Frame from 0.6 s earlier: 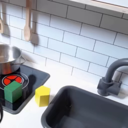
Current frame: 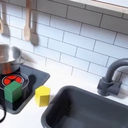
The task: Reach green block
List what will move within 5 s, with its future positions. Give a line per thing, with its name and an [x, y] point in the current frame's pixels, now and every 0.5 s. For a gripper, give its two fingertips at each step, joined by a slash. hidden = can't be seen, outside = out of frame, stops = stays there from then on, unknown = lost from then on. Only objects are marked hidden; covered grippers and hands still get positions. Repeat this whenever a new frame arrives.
black robot gripper: outside outside [10, 109]/[0, 102] [11, 103]/[0, 97] [13, 94]/[0, 88] [15, 88]/[0, 81] [16, 90]/[0, 83] [18, 92]/[0, 85] [19, 95]/[1, 88] [23, 97]/[4, 90] [23, 100]/[4, 93]

